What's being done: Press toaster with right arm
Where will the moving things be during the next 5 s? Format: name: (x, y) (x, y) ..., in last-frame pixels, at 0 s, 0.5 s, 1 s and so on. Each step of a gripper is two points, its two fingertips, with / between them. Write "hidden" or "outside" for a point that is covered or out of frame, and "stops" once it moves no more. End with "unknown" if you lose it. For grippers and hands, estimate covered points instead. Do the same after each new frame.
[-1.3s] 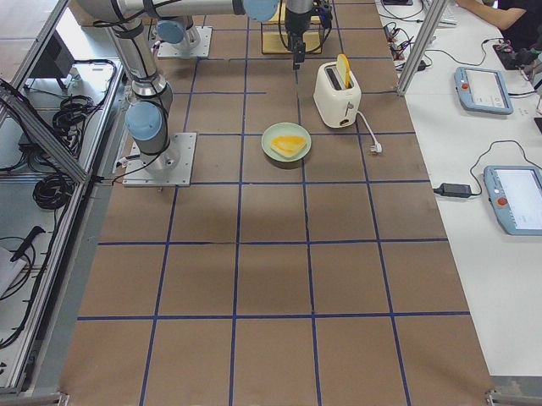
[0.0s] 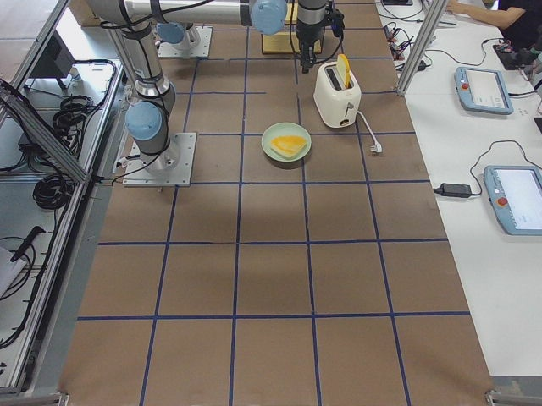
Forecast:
robot gripper: (305, 73)/(307, 73) (331, 83)/(333, 83) (348, 91)/(351, 91) (349, 96)/(351, 96) (349, 101)/(352, 101) (350, 104)/(352, 104) (350, 106)/(352, 106) (349, 112)/(351, 112) (349, 113)/(352, 113) (350, 114)/(352, 114) (353, 112)/(356, 112)

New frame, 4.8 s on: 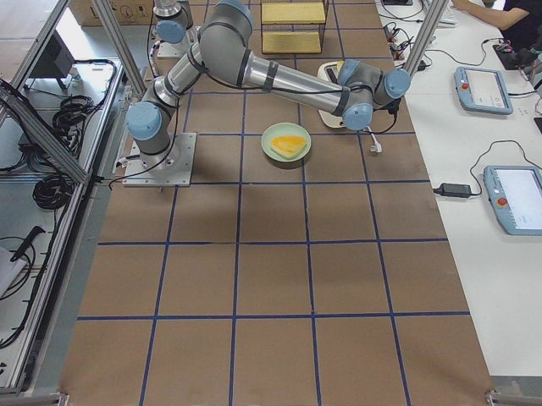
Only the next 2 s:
robot gripper: (350, 115)/(352, 115) (358, 107)/(360, 107) (356, 99)/(359, 99) (333, 87)/(336, 87) (310, 75)/(313, 75)

